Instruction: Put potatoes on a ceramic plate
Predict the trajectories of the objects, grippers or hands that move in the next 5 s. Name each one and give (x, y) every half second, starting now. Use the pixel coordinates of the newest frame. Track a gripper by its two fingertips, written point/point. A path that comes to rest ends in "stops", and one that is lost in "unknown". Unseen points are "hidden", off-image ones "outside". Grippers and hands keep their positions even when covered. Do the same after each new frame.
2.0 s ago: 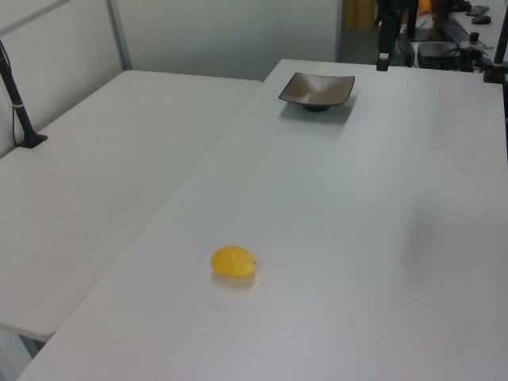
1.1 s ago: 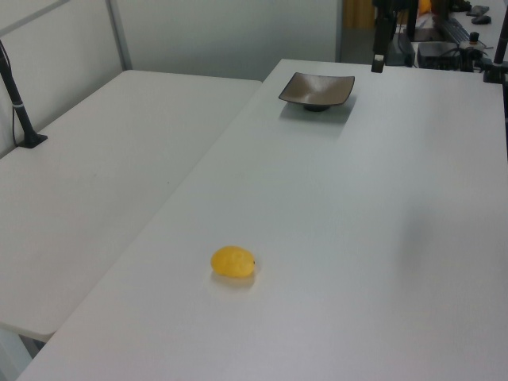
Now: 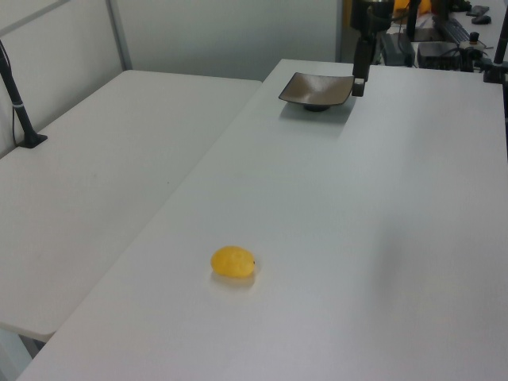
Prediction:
yellow potato: (233, 262) (233, 262) (233, 262) (233, 262) (233, 262) (233, 262) (233, 262) (233, 262) (233, 263) (225, 232) (255, 149)
gripper: (362, 83)/(358, 96) (332, 91)/(316, 106) (293, 124)/(273, 139) (272, 167)/(250, 185) (263, 202)/(241, 221) (254, 229)/(233, 250) (245, 237)/(225, 259) (245, 252)/(226, 276) (240, 257)/(228, 274) (234, 235)/(222, 250) (261, 146)/(248, 158)

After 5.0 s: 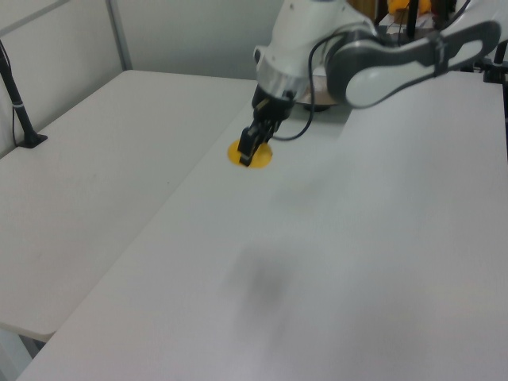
yellow potato: (250, 154) (313, 86) (342, 63) (347, 53) (334, 64) (326, 73) (319, 86) (319, 84) (313, 92) (311, 94) (310, 94)
gripper: (258, 152)/(244, 164) (317, 84)/(310, 96) (344, 62)/(342, 73) (350, 51)/(347, 62) (337, 64)/(331, 75) (331, 70)/(324, 80) (323, 84)/(317, 95) (325, 79)/(315, 96) (329, 55)/(318, 73) (361, 39)/(355, 53) (405, 25)/(396, 37)

